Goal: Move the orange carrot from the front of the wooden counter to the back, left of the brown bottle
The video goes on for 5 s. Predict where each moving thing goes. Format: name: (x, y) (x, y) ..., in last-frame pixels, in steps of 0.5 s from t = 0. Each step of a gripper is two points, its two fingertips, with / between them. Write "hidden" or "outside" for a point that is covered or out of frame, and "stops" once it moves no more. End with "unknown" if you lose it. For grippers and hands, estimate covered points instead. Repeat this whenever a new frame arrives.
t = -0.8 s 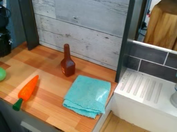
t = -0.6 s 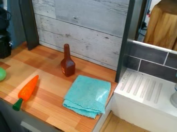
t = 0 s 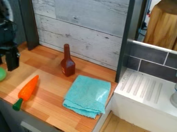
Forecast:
orange toy carrot: (27, 92) (27, 92) (27, 92) (27, 92) (26, 79) (24, 64) (26, 55) (29, 59) stops
black robot gripper: (0, 65)/(12, 70) (7, 77)/(22, 83) (13, 84)/(27, 89) (19, 91)/(32, 96) (20, 79)/(32, 84) (20, 63)/(31, 68) (21, 54)/(32, 59) (24, 59)/(34, 63) (24, 58)/(35, 62) (18, 44)/(30, 48) (13, 29)/(26, 33)

